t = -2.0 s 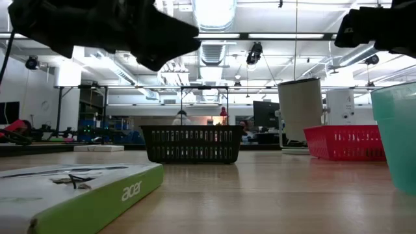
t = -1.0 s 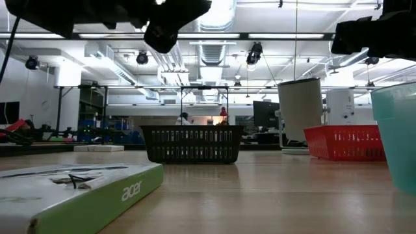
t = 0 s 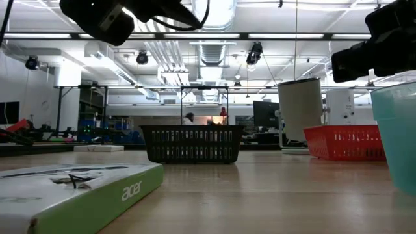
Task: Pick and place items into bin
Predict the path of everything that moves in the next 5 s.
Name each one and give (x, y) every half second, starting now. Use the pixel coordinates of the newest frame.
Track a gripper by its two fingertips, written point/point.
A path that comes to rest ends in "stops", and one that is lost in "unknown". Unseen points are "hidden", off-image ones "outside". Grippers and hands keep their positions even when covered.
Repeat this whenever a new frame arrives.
green and white Acer box: (70, 189) (70, 189) (70, 189) (70, 189) (70, 189) (69, 189) (60, 189) (17, 184) (4, 182) stops
robot's left gripper: (203, 20)/outside (180, 44)/(222, 15) (174, 75)/(227, 49) (131, 124)/(201, 99) (100, 157)/(166, 137) (82, 186)/(153, 166) (71, 214)/(139, 196) outside outside outside outside
robot's right gripper: (345, 57)/(338, 59) (343, 50)/(337, 53) (343, 48)/(337, 51) (343, 49)/(337, 52) stops

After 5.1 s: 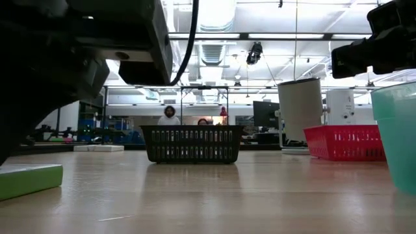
green and white Acer box: (5, 183) (5, 183) (12, 184) (29, 179) (81, 160) (156, 142) (208, 118) (234, 101) (251, 73) (262, 60) (272, 59)
robot's left gripper: outside outside outside outside (78, 162)/(78, 162) (186, 127)/(186, 127) (227, 92)/(228, 92) (235, 80)/(235, 79) (238, 43)/(239, 43) (250, 40)/(250, 40) (253, 46)/(253, 46)
robot's right gripper: (344, 53)/(337, 55) (344, 53)/(337, 55) (344, 53)/(337, 55) (344, 55)/(338, 57) (345, 56)/(338, 59) (345, 56)/(338, 58) (343, 47)/(337, 49) (368, 38)/(354, 39) (389, 34)/(353, 32) (397, 26)/(356, 20) (375, 30)/(335, 23)

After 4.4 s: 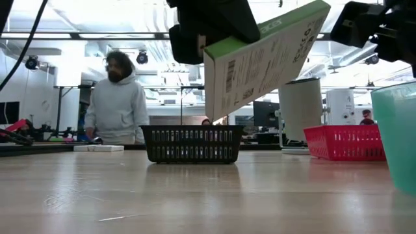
green and white Acer box: (260, 60) (270, 59) (279, 58) (289, 56) (297, 48) (299, 50) (298, 50) (286, 40) (262, 21) (237, 23) (212, 58)
robot's left gripper: (250, 40)/(250, 40) (253, 46)/(253, 46) (261, 47)/(261, 47) (284, 42)/(284, 42) (291, 36)/(291, 36) (291, 37)/(291, 37) (268, 38)/(272, 16) (225, 33)/(224, 22) (165, 51)/(160, 44) (152, 42)/(146, 35) (147, 39)/(140, 32)
robot's right gripper: (399, 24)/(359, 19) (382, 27)/(340, 20) (358, 30)/(320, 21) (353, 32)/(316, 22) (325, 36)/(307, 30) (318, 32)/(314, 30) (314, 29)/(310, 28) (316, 29)/(312, 28) (301, 11)/(297, 11) (237, 12)/(236, 13) (213, 47)/(214, 48)

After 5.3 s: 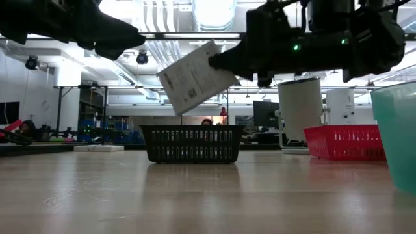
green and white Acer box: (197, 78) (195, 91) (194, 103) (194, 119) (194, 135) (194, 151) stops
robot's left gripper: (145, 38)/(138, 32) (148, 35)/(142, 28) (146, 45)/(139, 39) (146, 45)/(139, 39) (144, 48)/(138, 43) (144, 49)/(138, 43) (144, 49)/(138, 44) (144, 49)/(138, 44) (156, 55)/(157, 53) (149, 77)/(152, 76) (139, 108)/(142, 108)
robot's right gripper: (210, 61)/(211, 62) (200, 83)/(201, 84) (199, 89)/(201, 90) (198, 89)/(202, 92) (196, 70)/(200, 74) (222, 63)/(223, 66) (225, 71)/(225, 71) stops

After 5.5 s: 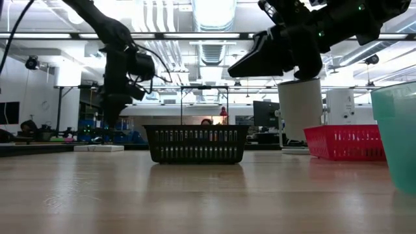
flat white box: (99, 148) (99, 148) (99, 148) (100, 148) (101, 148) (99, 148) (105, 148) (112, 139) (120, 126) (130, 109) (130, 101)
robot's left gripper: (109, 124)/(111, 126) (97, 126)/(99, 129) (86, 142)/(87, 144) (86, 144)/(85, 146) (93, 150)/(91, 152) (90, 154)/(90, 154) (100, 150)/(100, 150) (100, 147)/(100, 147) (114, 126)/(114, 126) (125, 108)/(125, 108) (118, 101)/(117, 101)
robot's right gripper: (228, 74)/(228, 73) (229, 74)/(228, 74) (229, 74)/(228, 74) (229, 74)/(228, 74) (229, 74)/(228, 74) (229, 74)/(228, 74) (229, 74)/(228, 74) (229, 74)/(228, 74) (229, 74)/(228, 74) (221, 58)/(221, 58) (213, 57)/(211, 51)

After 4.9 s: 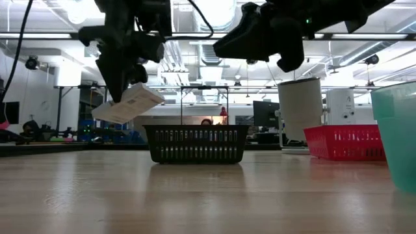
flat white box: (128, 103) (136, 93) (141, 86) (151, 78) (154, 77) (157, 78) (169, 89) (181, 94) (190, 94) (192, 99) (191, 100)
robot's left gripper: (119, 102)/(119, 102) (125, 92)/(124, 92) (131, 83)/(130, 83) (142, 75)/(142, 75) (146, 74)/(145, 74) (150, 73)/(149, 72) (148, 69)/(138, 59) (144, 34)/(134, 21) (146, 42)/(137, 30) stops
robot's right gripper: (216, 53)/(215, 50) (188, 70)/(183, 52) (171, 72)/(168, 50) (174, 77)/(171, 58) (173, 73)/(171, 61) (175, 75)/(175, 72) (185, 81)/(184, 79) (202, 82)/(201, 79) (208, 92)/(207, 89) (210, 95)/(208, 92) (210, 96)/(207, 92)

